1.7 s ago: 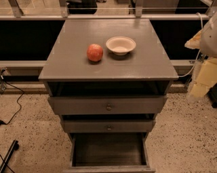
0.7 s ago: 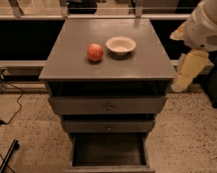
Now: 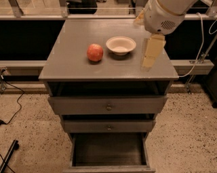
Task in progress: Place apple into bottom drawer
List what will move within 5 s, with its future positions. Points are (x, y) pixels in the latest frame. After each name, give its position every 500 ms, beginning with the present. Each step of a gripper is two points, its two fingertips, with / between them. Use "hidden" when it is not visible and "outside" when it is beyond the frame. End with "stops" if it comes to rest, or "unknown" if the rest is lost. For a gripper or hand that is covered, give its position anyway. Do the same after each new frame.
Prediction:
robot gripper: (145, 70)/(134, 23) (130, 66)/(119, 25) (119, 63)/(110, 26) (115, 60)/(106, 25) (110, 58)/(101, 24) (106, 58)/(96, 26) (105, 61)/(96, 30) (103, 63)/(94, 33) (102, 63)/(92, 34) (103, 62)/(93, 35) (103, 62)/(95, 37)

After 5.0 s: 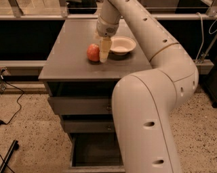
red apple: (95, 53) (95, 53) (95, 53) (95, 53) (96, 54) (98, 51) (101, 48) (108, 44) (126, 52) (138, 66) (139, 77)
robot gripper: (103, 62)/(95, 37) (99, 60)/(91, 39) (97, 61)/(89, 42) (96, 63)/(89, 45) (97, 65)/(91, 47) (99, 61)/(94, 43) (101, 58)/(97, 39) (107, 55)/(104, 35) (125, 64)/(121, 42) (137, 78)/(134, 56) (137, 89)/(135, 66)

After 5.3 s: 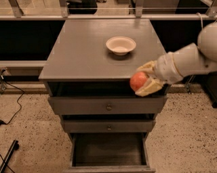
red apple: (140, 82) (146, 105) (150, 114) (148, 118) (142, 125) (140, 127) (135, 134) (135, 137) (134, 142) (134, 148) (134, 150)
robot gripper: (137, 94)/(137, 70) (142, 116)/(143, 94) (145, 125)/(147, 103) (143, 129)/(145, 108) (138, 135)/(140, 116) (136, 136)/(138, 118) (132, 142)/(133, 124) (131, 146)/(132, 128) (131, 151)/(132, 133) (131, 157)/(131, 140) (132, 159)/(131, 142)

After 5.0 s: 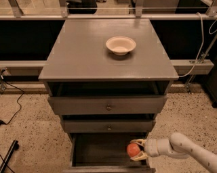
red apple: (134, 150) (130, 153) (125, 152) (123, 151) (122, 152) (121, 153) (120, 152) (119, 150) (118, 150) (117, 150) (116, 150)
robot gripper: (132, 159)/(131, 142) (127, 161)/(127, 144) (123, 160)/(123, 144) (120, 159)/(121, 143) (119, 159)/(120, 144) (118, 160)/(120, 145) (117, 159)/(119, 145) (116, 156)/(118, 143) (115, 156)/(117, 143) (114, 156)/(117, 143) (114, 158)/(118, 141)

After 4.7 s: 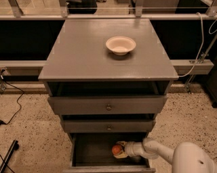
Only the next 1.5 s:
robot gripper: (114, 156)/(117, 143) (114, 159)/(118, 140) (115, 161)/(120, 138) (116, 163)/(121, 137)

